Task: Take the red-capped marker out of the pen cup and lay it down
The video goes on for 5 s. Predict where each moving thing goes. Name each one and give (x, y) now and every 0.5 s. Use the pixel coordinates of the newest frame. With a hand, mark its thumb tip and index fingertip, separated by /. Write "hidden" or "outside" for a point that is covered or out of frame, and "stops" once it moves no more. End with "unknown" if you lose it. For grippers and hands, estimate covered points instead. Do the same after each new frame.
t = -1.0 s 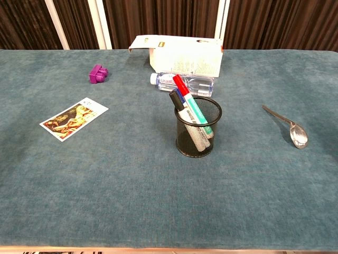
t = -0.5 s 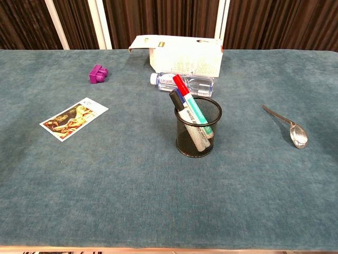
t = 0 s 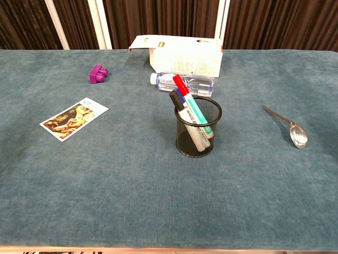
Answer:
red-capped marker: (193, 107) (193, 107) (193, 107) (193, 107) (193, 107) (193, 107) (193, 107) (193, 107) (195, 106) (196, 106) (203, 95)
right robot hand: outside outside outside (302, 84)/(276, 57) (244, 78)/(230, 68) (203, 86)/(193, 82) (190, 89)/(181, 82) (186, 94)/(181, 84) (189, 95)/(185, 85) (190, 96)/(187, 85) (200, 85)/(194, 72)

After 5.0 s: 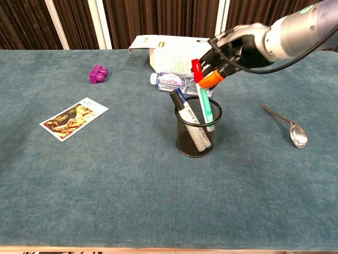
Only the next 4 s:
red-capped marker: (203, 95) (237, 45) (268, 53) (264, 96) (256, 122) (231, 134) stops
right robot hand: (200, 85)/(194, 72) (237, 28)/(230, 21) (269, 39)/(260, 29) (262, 85)/(255, 77) (253, 112)/(247, 104) (253, 96)/(238, 75) (302, 57)/(283, 13) outside outside

